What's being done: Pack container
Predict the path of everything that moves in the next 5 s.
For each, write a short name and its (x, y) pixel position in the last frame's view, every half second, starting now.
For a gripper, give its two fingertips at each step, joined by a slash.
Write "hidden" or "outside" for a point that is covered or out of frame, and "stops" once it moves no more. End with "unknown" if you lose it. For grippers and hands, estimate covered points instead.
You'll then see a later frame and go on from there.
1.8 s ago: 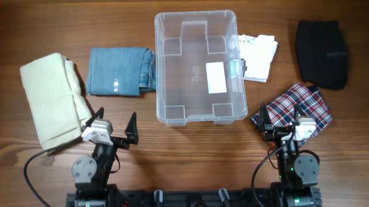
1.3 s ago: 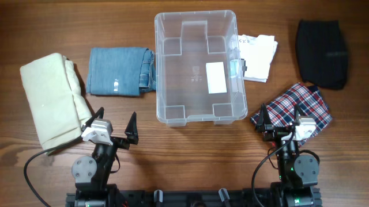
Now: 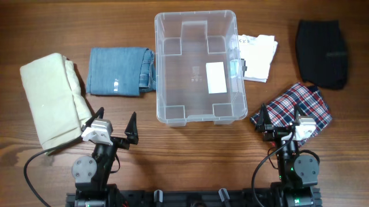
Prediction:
robot's left gripper: (104, 108)/(133, 113) (104, 108)/(133, 113) (104, 108)/(133, 113) (104, 108)/(133, 113) (104, 108)/(133, 113) (104, 108)/(133, 113) (104, 108)/(133, 113) (104, 108)/(133, 113) (96, 104)/(129, 109) (97, 100)/(133, 112) (71, 74)/(109, 73)
robot's right gripper: (264, 105)/(294, 105) (264, 105)/(294, 105) (264, 105)/(294, 105) (264, 105)/(294, 105) (264, 105)/(294, 105) (258, 105)/(269, 109) (278, 101)/(303, 110) (281, 102)/(308, 113) stops

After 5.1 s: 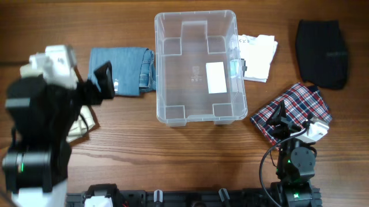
folded cream cloth: (56, 102) (56, 102) (56, 102) (56, 102) (56, 102) (56, 102) (56, 102) (55, 99) (28, 79) (83, 69) (138, 59)
robot's left gripper: (71, 65)/(109, 63) (41, 84)/(70, 63) (37, 98)/(60, 74) (19, 112)/(36, 88) (24, 109)/(42, 89) (33, 114)/(51, 96) (39, 113)/(47, 104) (41, 107)/(42, 106) (22, 67)/(23, 67) (70, 2)/(71, 2) (170, 15)/(171, 14)

